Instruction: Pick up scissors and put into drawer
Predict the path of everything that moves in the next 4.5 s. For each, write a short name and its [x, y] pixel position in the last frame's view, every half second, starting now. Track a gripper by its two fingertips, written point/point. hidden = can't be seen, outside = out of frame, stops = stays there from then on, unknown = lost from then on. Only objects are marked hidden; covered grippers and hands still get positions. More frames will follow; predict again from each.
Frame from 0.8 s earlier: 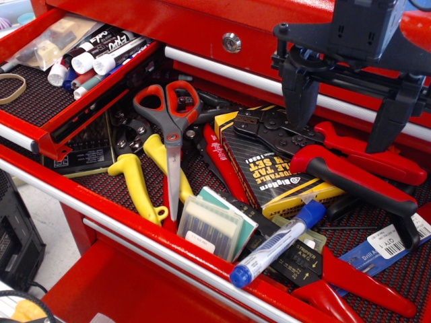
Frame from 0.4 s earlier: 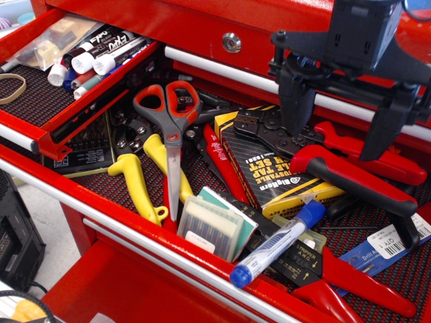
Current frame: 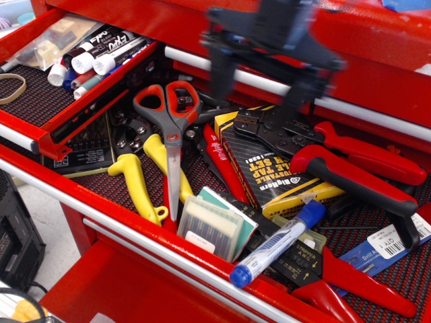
scissors with grey and orange handles: [170, 128] [170, 128] [170, 128] [170, 128] [170, 127] [172, 129] [180, 128] [177, 116] [110, 63] [55, 7]
black robot gripper: [218, 102]/[279, 126] [186, 111]/[238, 135] [154, 121]/[197, 144] [144, 133]/[184, 151] [147, 153]/[187, 169] [148, 155]/[185, 171] [160, 150]/[184, 160] [157, 136]/[182, 143] [92, 76]/[121, 83] [39, 20]/[68, 26]

